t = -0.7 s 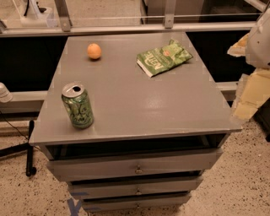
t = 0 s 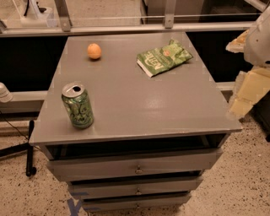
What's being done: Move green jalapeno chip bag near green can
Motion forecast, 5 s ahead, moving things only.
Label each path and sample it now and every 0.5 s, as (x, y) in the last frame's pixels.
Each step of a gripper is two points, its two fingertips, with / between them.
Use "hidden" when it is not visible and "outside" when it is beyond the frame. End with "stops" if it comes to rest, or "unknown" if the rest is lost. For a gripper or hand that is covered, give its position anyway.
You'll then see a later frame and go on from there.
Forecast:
green jalapeno chip bag: (164, 58) (164, 58) (164, 58) (164, 58) (164, 58) (164, 58) (163, 58) (162, 58) (160, 57) (156, 57) (148, 60)
robot gripper: (227, 48)/(230, 116) (217, 38)/(210, 96) (208, 27)/(190, 76) (199, 32)/(180, 70) (190, 37)/(169, 64) (183, 42)/(162, 62) (178, 45)/(162, 62) (172, 49)/(164, 59) (168, 50)/(165, 55) (164, 50)/(163, 53) (157, 51)/(155, 55)

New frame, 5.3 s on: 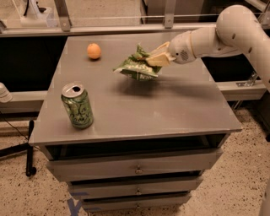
green jalapeno chip bag: (139, 66) (130, 77) (126, 82) (124, 84) (121, 86) (119, 88) (117, 89) (118, 93) (119, 103) stops
robot gripper: (148, 56)/(146, 60) (137, 65)/(136, 70) (133, 69)/(132, 74) (131, 71)/(130, 77) (128, 73)/(127, 78) (125, 74)/(125, 80) (124, 75)/(124, 81) (125, 73)/(124, 85) (129, 64)/(128, 97) (154, 56)/(151, 92) (180, 48)/(174, 86)

